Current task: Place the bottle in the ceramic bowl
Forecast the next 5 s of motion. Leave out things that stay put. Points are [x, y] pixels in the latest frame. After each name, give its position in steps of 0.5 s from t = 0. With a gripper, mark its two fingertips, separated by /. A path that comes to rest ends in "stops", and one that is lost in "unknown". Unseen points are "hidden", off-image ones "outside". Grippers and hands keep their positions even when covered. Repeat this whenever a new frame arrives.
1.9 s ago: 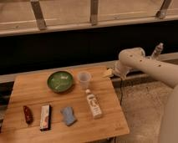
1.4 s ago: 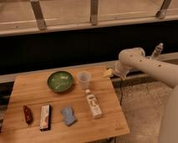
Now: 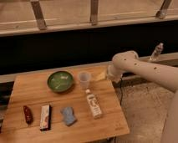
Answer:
clear plastic bottle with white label: [94, 105] [94, 105] [94, 105] [94, 105] [94, 105] [94, 105] [94, 105] [94, 105] [95, 105] [100, 102] [106, 98]
robot's right gripper: [98, 80]/[115, 81] [89, 87]/[106, 86] [87, 89]/[103, 87] [86, 92]/[101, 89] [85, 93]/[100, 90] [83, 98]/[98, 95] [83, 101]/[97, 99] [88, 101]/[93, 100] [91, 100]/[92, 100] [92, 99]/[93, 99] [103, 92]/[104, 92]

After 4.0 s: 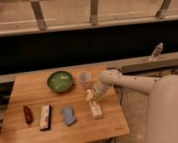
clear plastic bottle with white label: [95, 105] [100, 102] [106, 98] [109, 87] [103, 76] [93, 68] [85, 63] [82, 63] [74, 63] [67, 65] [64, 68]
robot's right gripper: [91, 100]/[92, 100] [92, 99]/[93, 99] [103, 92]/[104, 92] [107, 81]/[108, 81] [100, 71]/[101, 71] [89, 63]/[90, 62] [81, 60]/[82, 59] [81, 60]/[82, 59] [71, 59]/[72, 59] [62, 62]/[63, 62] [59, 64]/[59, 64]

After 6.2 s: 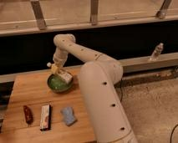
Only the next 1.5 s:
clear plastic bottle with white label: [62, 74] [62, 74] [62, 75] [59, 80]
robot's right gripper: [55, 73]/[57, 71] [52, 75]/[60, 68] [51, 76]/[62, 67] [51, 76]/[62, 67]

